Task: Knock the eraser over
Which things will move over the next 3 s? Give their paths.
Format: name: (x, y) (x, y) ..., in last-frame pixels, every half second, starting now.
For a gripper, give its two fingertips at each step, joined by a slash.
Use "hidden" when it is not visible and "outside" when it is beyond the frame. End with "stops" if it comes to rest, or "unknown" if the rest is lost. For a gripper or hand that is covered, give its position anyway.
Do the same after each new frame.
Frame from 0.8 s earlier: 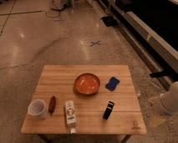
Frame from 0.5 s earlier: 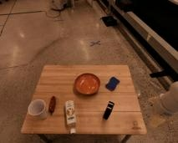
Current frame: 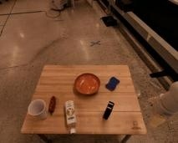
robot's right gripper: (149, 103)/(151, 127) (149, 103)/(151, 127) (149, 103)/(151, 127) (141, 105)/(142, 129) (129, 109)/(132, 133) (120, 112)/(123, 136) (112, 110)/(115, 134)

